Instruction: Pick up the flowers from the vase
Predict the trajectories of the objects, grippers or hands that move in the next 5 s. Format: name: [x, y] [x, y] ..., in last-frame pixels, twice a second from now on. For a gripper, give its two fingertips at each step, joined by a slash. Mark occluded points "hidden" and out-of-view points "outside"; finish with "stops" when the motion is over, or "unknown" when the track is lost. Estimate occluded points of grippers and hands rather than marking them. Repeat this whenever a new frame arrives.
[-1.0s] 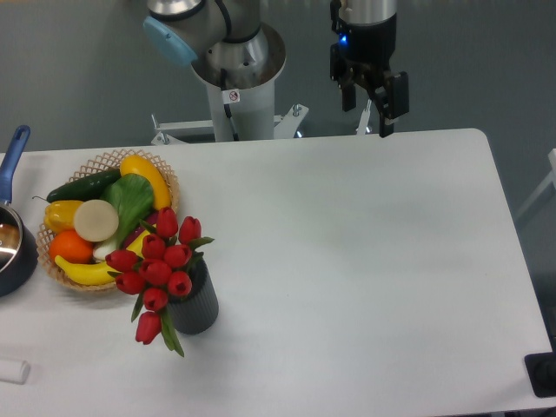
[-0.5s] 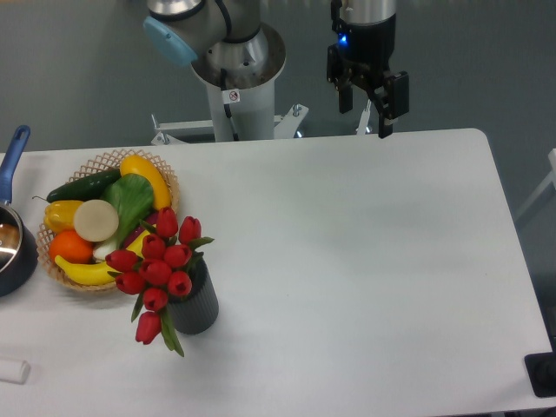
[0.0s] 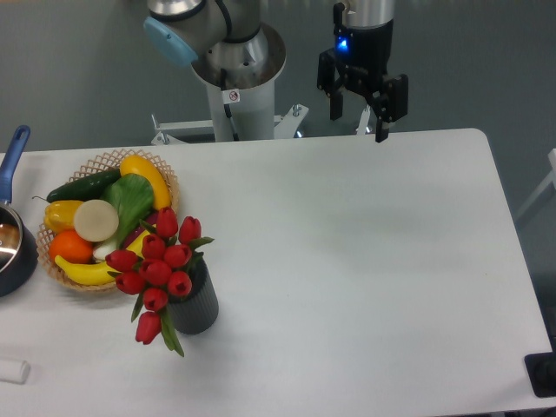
gripper: [379, 139]/[337, 119] [375, 147]/[325, 133] [364, 158]/[310, 146] [342, 182]/[287, 165] [311, 221]/[258, 198] [269, 225]/[224, 196] [243, 245]/[203, 210] [238, 263]/[199, 226] [214, 277]/[179, 236] [200, 281]/[167, 239] [189, 290]/[158, 247]

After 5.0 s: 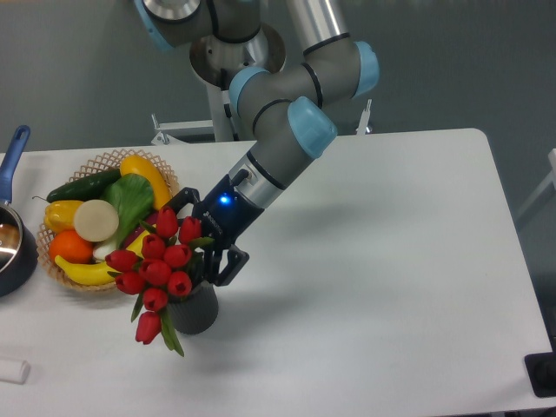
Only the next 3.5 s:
red tulip bouquet: [161, 274] [157, 272] [160, 271] [160, 261] [157, 246] [151, 226] [148, 191] [157, 164]
gripper: [189, 290]/[158, 247] [179, 291]/[160, 263] [178, 288]/[163, 267] [180, 280]/[163, 260] [175, 271]/[155, 250] [170, 258]/[149, 236] [160, 228]/[135, 205] [196, 211]/[165, 188]

